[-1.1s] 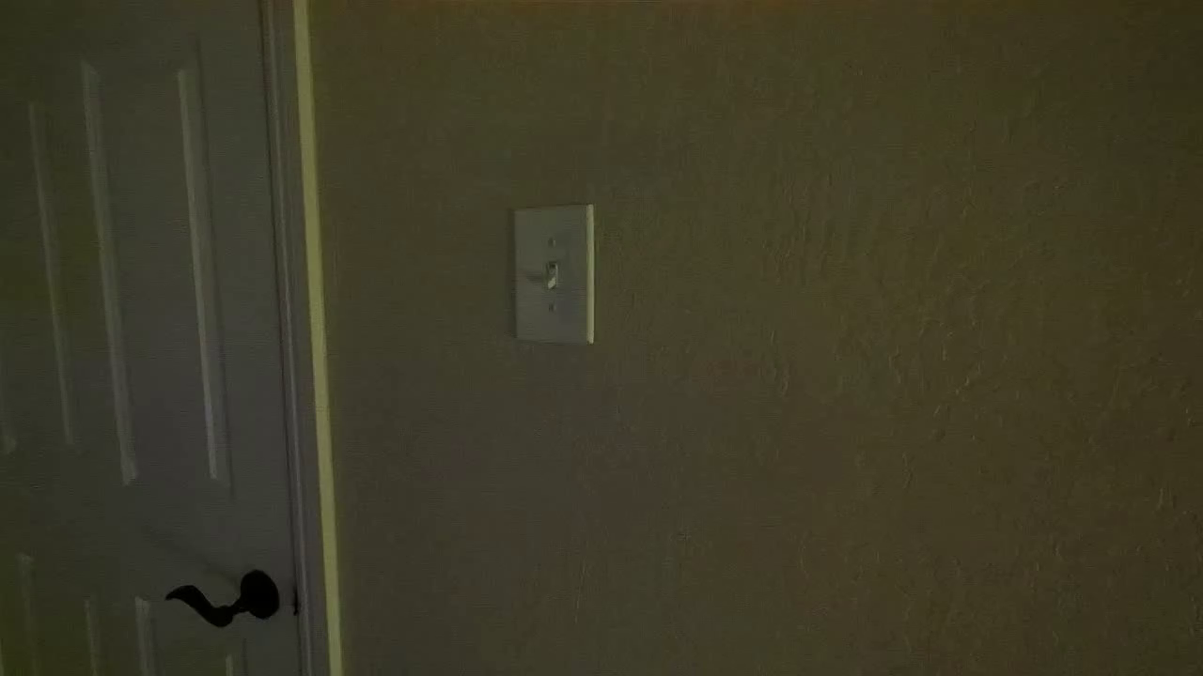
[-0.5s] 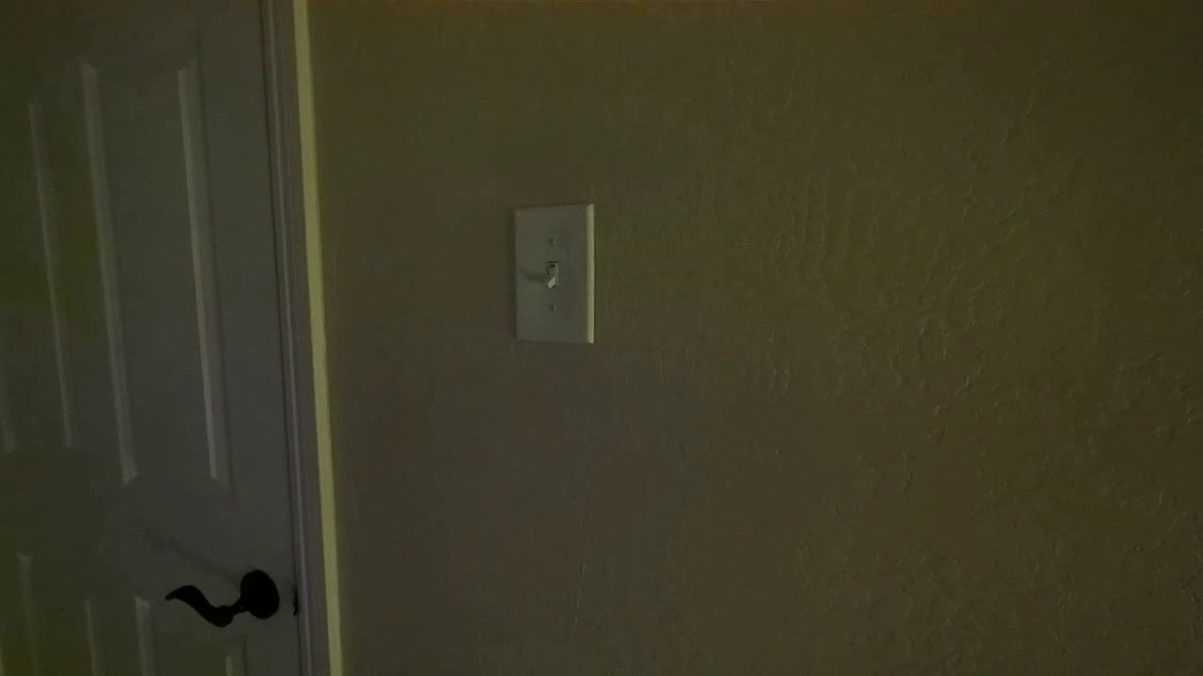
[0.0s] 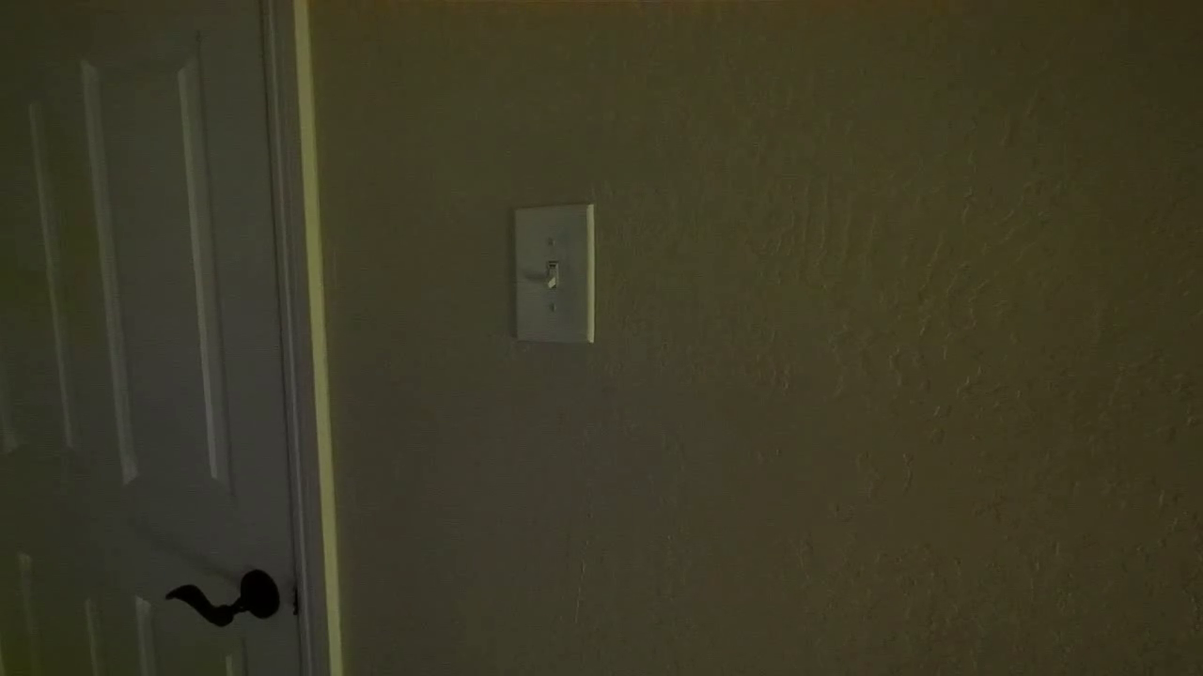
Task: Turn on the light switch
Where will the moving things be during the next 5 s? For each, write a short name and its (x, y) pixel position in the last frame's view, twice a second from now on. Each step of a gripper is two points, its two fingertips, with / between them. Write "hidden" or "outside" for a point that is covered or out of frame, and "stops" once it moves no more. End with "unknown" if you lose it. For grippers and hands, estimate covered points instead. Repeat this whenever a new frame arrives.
gripper: outside (6, 351)/outside (224, 369)/(148, 340) (229, 365)/(152, 337) (364, 383)/(280, 363) (471, 377)/(399, 369) (523, 332)/(495, 332) (539, 317)/(536, 317) (547, 316)/(543, 317) (572, 324)/(566, 325) (570, 324)/(564, 325)

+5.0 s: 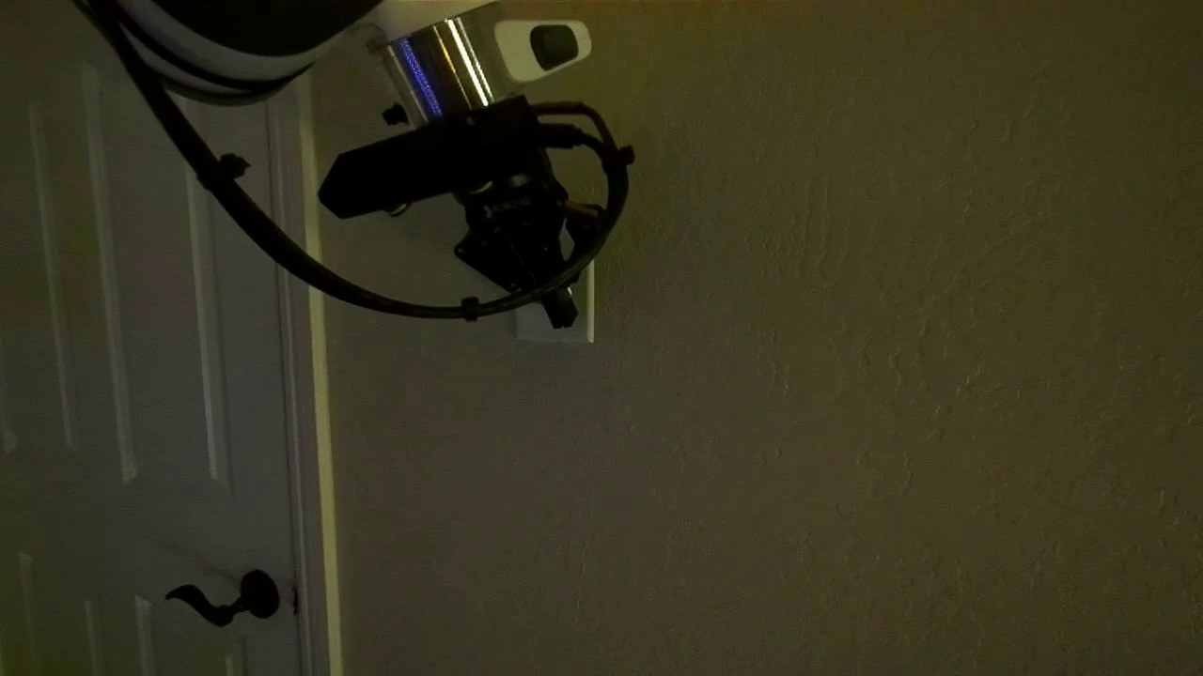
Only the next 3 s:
gripper: (570, 324)/(564, 325) (551, 318)/(546, 319) (558, 312)/(553, 313) (559, 306)/(554, 307) (568, 272)/(563, 274) (506, 389)/(500, 389) (372, 482)/(367, 480)

